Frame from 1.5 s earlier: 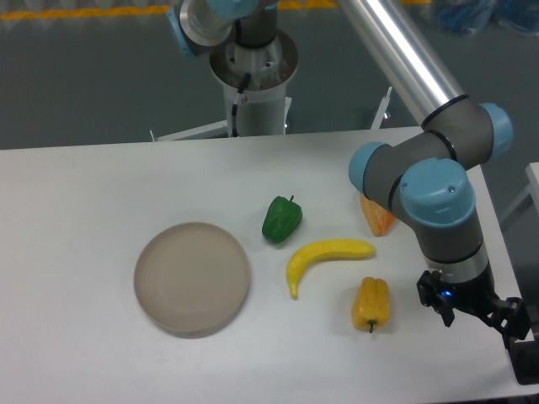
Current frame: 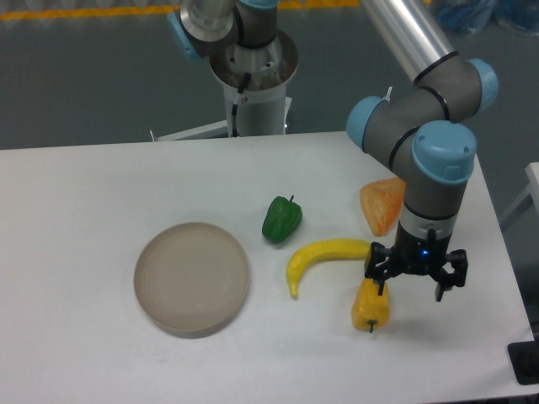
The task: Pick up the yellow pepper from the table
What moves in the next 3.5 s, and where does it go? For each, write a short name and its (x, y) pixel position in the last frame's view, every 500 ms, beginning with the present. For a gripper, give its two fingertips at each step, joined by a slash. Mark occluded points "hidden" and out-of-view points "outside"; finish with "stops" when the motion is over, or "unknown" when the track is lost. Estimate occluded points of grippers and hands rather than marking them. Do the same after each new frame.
yellow pepper: (371, 304) (371, 304) (371, 304) (370, 304) (368, 305) (378, 299) (393, 291) (403, 285)
black robot gripper: (380, 294)/(439, 300) (358, 293)/(412, 298) (351, 289)/(402, 296) (350, 293)/(398, 300) (353, 296)/(387, 301) (364, 290)/(396, 295) (378, 281)/(412, 287) (387, 274)/(423, 282)

